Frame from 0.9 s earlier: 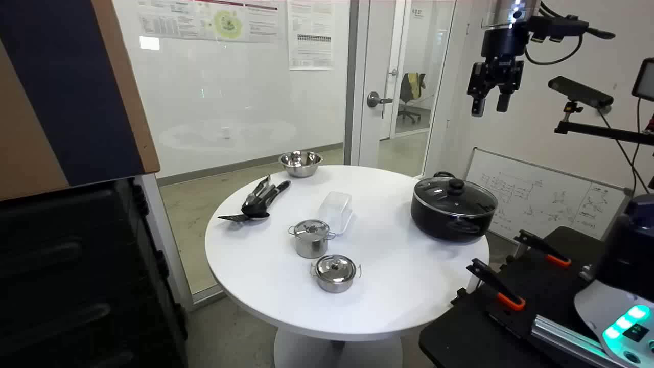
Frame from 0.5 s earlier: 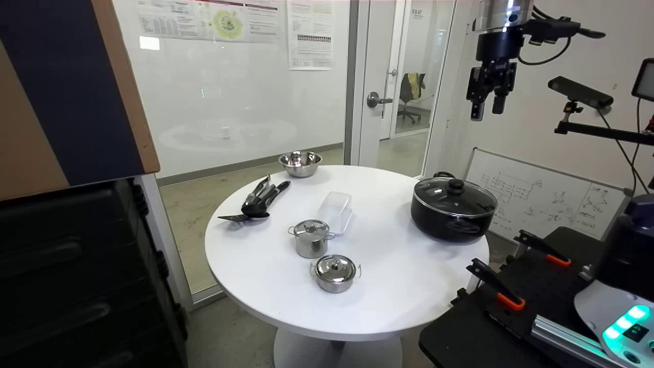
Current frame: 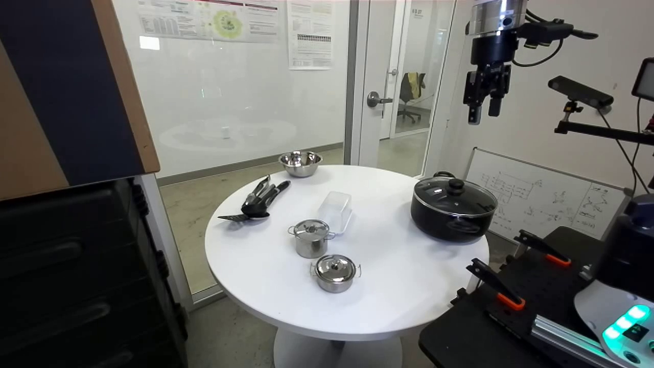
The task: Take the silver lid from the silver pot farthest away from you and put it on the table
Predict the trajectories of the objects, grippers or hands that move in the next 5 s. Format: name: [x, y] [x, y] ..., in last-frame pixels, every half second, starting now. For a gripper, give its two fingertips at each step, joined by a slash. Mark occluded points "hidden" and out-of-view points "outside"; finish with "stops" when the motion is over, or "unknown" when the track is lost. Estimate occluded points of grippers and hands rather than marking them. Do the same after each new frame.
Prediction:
gripper: [492, 115]/[474, 124] [478, 120]/[463, 129] [422, 146]/[419, 158] [387, 163]/[387, 174] [381, 163]/[380, 174] [346, 176]/[347, 190] [337, 193]/[344, 206] [328, 188]/[337, 200] [326, 192]/[334, 205] [315, 202]/[323, 217] [316, 202]/[321, 219]

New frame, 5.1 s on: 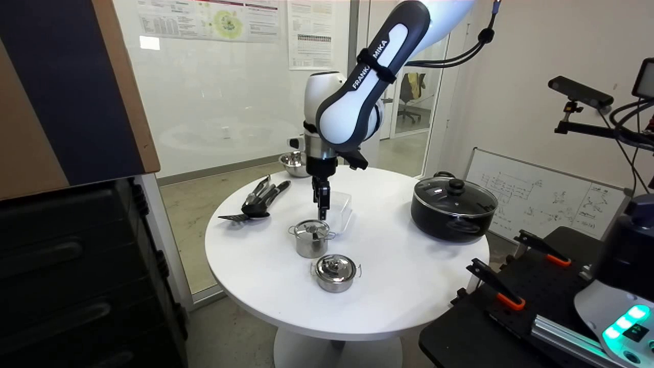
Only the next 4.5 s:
silver pot lid: [312, 229] [312, 229] [312, 229] [312, 229] [311, 228] [330, 227] [350, 225] [368, 225] [366, 236] [364, 245]
gripper: [317, 203]/[322, 219] [318, 208]/[322, 225] [316, 213]/[319, 229] [315, 221]/[317, 228] [315, 225]/[315, 225] [309, 220]/[309, 220] [330, 207]/[330, 207] [371, 219]/[371, 220] [366, 234]/[366, 234] [366, 241]/[366, 241]

